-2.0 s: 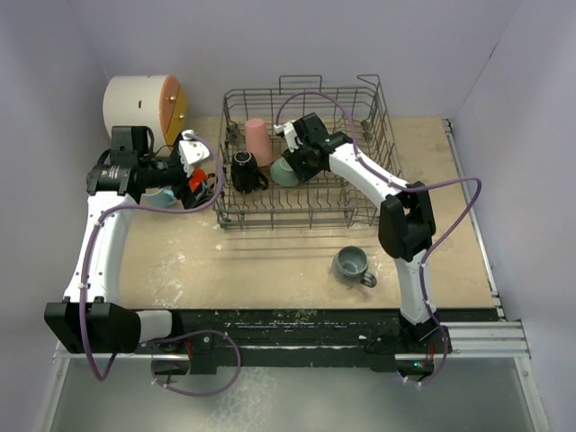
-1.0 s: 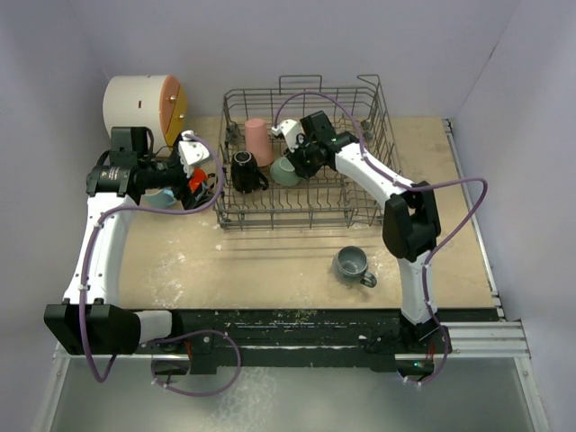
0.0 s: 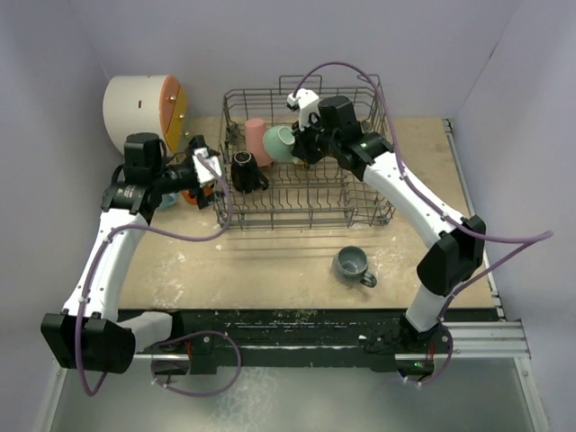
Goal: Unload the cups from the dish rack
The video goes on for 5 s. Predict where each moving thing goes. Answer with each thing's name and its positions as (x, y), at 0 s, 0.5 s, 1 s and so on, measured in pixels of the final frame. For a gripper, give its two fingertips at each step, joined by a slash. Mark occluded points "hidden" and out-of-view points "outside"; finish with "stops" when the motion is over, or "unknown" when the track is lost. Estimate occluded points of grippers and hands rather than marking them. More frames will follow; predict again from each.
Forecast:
mint green mug: (281, 145) (260, 165) (241, 183) (240, 195) (250, 224) (287, 255) (304, 265) (312, 266) (315, 266) stops
robot's left gripper: (221, 156)/(231, 191) (227, 153)/(236, 186) (230, 164)/(234, 190) (233, 178)/(234, 181) (245, 202)/(245, 203) (298, 239)/(298, 239) (310, 256)/(310, 256) (322, 252)/(316, 261) (328, 233)/(316, 255) (240, 163)/(245, 197) (211, 168)/(224, 197)
robot's right gripper: (294, 151)/(294, 151) (276, 177)/(276, 177) (257, 192)/(257, 192) (255, 204)/(255, 204) (267, 203)/(274, 201) (324, 151)/(346, 152) (331, 150)/(354, 152) (332, 149)/(355, 151) (330, 146)/(355, 147) (311, 140)/(336, 138) (303, 155)/(319, 151)

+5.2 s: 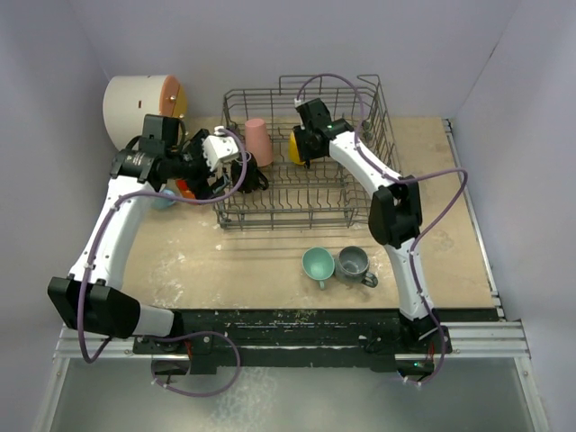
yellow mug: (303, 146) (303, 146) (297, 141) (291, 136) (276, 148) (251, 176) (249, 192) (257, 216) (263, 250) (273, 272) (286, 271)
robot's left gripper: (212, 163)/(225, 192) (213, 159)/(226, 190) (213, 157)/(226, 188) (216, 147)/(230, 182) (225, 149)/(234, 186) (230, 152)/(238, 185) (243, 173)/(243, 175) (254, 180)/(253, 183) (267, 246)/(265, 249) (280, 261)/(279, 263) (296, 261)/(295, 262)
robot's right gripper: (305, 158)/(317, 155) (308, 158)/(309, 158) (309, 132)/(311, 132) (304, 127)/(307, 127) (282, 173)/(284, 173) (258, 198)/(259, 199) (254, 214)/(255, 215) (285, 194)/(298, 199) (315, 183)/(340, 187) (326, 177)/(353, 182) (334, 176)/(362, 181)

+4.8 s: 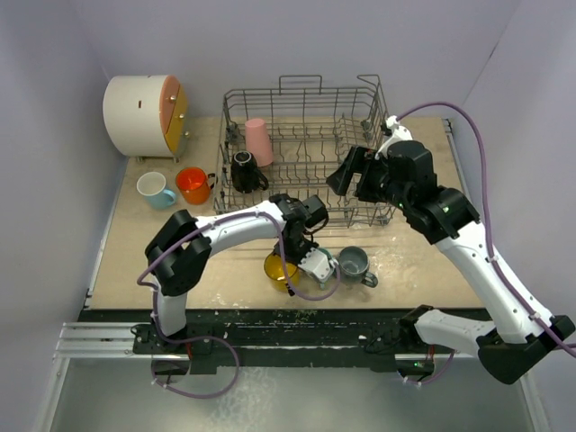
black mug with white inside: (247, 173) (247, 173) (247, 173) (247, 173) (247, 173) (247, 173) (247, 173) (244, 154) (247, 152) (249, 166) (245, 177)
robot's left gripper: (290, 260)/(288, 262) (299, 260)/(296, 263) (306, 231)/(286, 257) (226, 174)/(224, 211) (186, 149)/(205, 179) (196, 149)/(214, 178) (197, 150)/(215, 180) (196, 153)/(213, 184) (203, 157)/(216, 192) (227, 159)/(233, 195) (224, 161)/(231, 193)
robot's right gripper: (330, 178)/(357, 183) (337, 175)/(365, 180) (332, 165)/(363, 169) (283, 154)/(309, 148) (263, 180)/(281, 171) (258, 183)/(271, 175) (257, 185)/(259, 183) (256, 174)/(259, 172) (260, 157)/(264, 155) (256, 189)/(259, 189) (251, 199)/(253, 200)

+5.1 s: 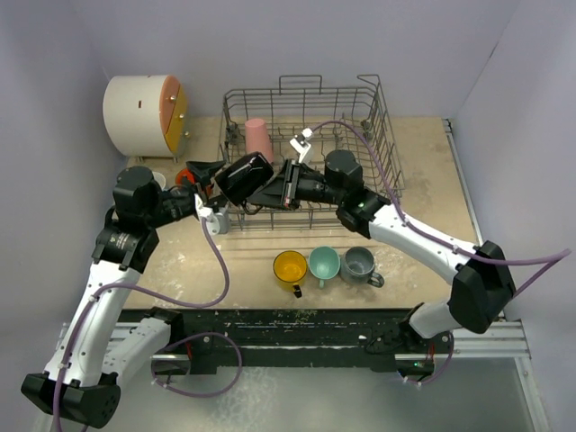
black mug with white inside: (244, 180) (234, 186) (230, 203) (227, 241) (240, 256) (246, 260) stops
wire dish rack: (307, 158) (307, 158) (307, 158) (307, 158) (307, 158) (307, 158) (307, 158) (307, 157) (309, 156) (319, 154) (320, 154)
robot's left gripper: (225, 163)/(232, 191) (224, 163)/(230, 179) (230, 180)/(232, 185) (235, 225)/(234, 230) (247, 244)/(246, 248) (254, 251)/(253, 255) (261, 231)/(253, 260) (199, 169)/(210, 200) (203, 177)/(214, 195) (224, 190)/(232, 206) (194, 171)/(210, 196)
robot's right gripper: (249, 199)/(251, 200) (234, 210)/(235, 211) (267, 192)/(272, 198) (304, 174)/(322, 178) (317, 178)/(342, 181) (313, 173)/(342, 176) (292, 145)/(323, 146) (266, 136)/(294, 134) (252, 132)/(279, 127) (251, 132)/(277, 126) (252, 151)/(275, 144)

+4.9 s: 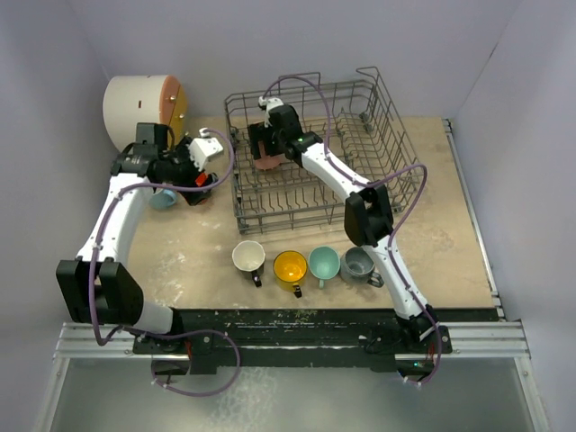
pink tumbler: (265, 146) (266, 135) (268, 123) (270, 111) (255, 159) (241, 176) (235, 184) (238, 189) (215, 205) (200, 215) (200, 228)
robot's left gripper: (195, 171)/(211, 195) (195, 175)/(209, 200) (198, 166)/(213, 194) (205, 141)/(217, 178) (215, 159)/(223, 193) (218, 165)/(223, 188) (219, 170)/(223, 190) (222, 172)/(222, 174) (206, 189)/(206, 192) (194, 206)/(194, 208) (193, 215)/(193, 217)
robot's right gripper: (253, 151)/(276, 144) (252, 147)/(273, 140) (242, 108)/(266, 99) (258, 114)/(282, 111) (247, 164)/(260, 172) (236, 168)/(242, 180) (227, 177)/(233, 189) (234, 180)/(240, 193) (308, 163)/(331, 173) (322, 171)/(350, 179) (322, 174)/(350, 182)

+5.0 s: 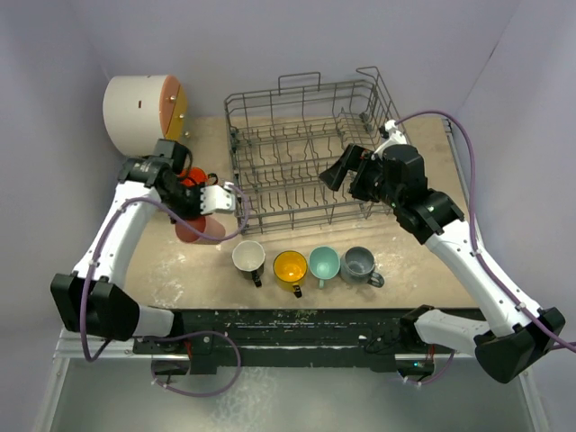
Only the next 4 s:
pink tumbler: (200, 229) (207, 234) (211, 236) (211, 236) (211, 237) (213, 238) (216, 236) (219, 223) (220, 223)
robot's left gripper: (195, 216)/(195, 219) (202, 226)/(201, 228) (211, 211)/(207, 238) (202, 177)/(207, 210) (181, 198)/(207, 215) (184, 218)/(212, 231) (178, 229)/(208, 238) (173, 232)/(203, 237) (172, 232)/(203, 237)
robot's right gripper: (323, 175)/(350, 183) (325, 179)/(354, 187) (329, 181)/(358, 189) (342, 174)/(373, 182) (390, 189)/(426, 200) (400, 208)/(435, 219) (410, 216)/(442, 232) (406, 222)/(437, 237) (405, 221)/(436, 236)

